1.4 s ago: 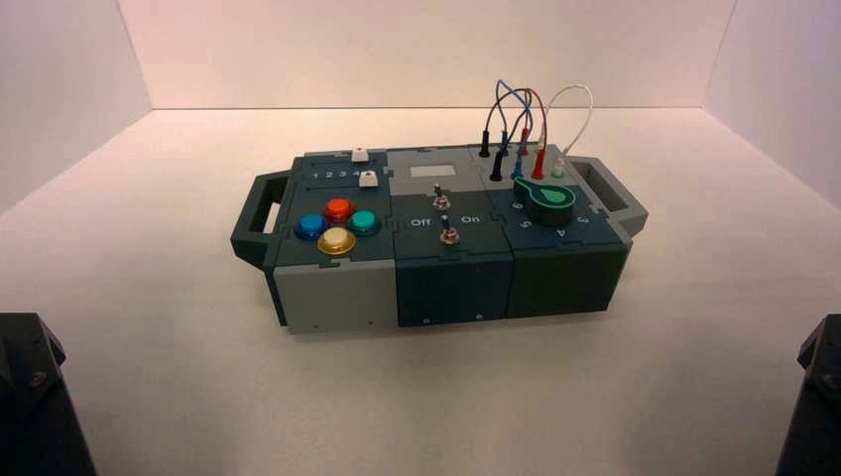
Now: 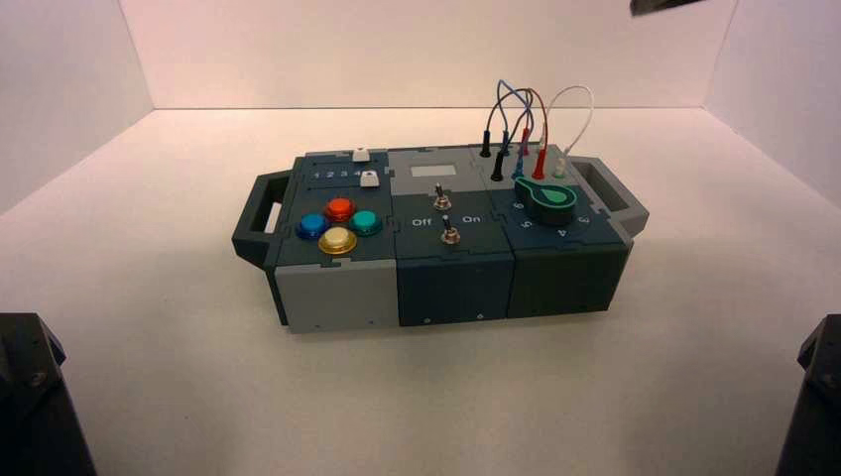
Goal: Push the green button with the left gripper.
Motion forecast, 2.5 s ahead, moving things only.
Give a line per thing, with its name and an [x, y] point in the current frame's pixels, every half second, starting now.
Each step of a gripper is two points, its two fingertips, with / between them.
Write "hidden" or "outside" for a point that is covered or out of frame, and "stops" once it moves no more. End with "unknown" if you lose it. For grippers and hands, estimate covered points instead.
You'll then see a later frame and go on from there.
robot's left gripper: outside [298, 18]/[298, 18] [354, 143]/[354, 143] [365, 174]/[365, 174] [364, 198]/[364, 198] [370, 215]/[370, 215]
robot's right gripper: [656, 2]/[657, 2] [643, 41]/[643, 41] [630, 49]/[630, 49] [625, 62]/[626, 62] stops

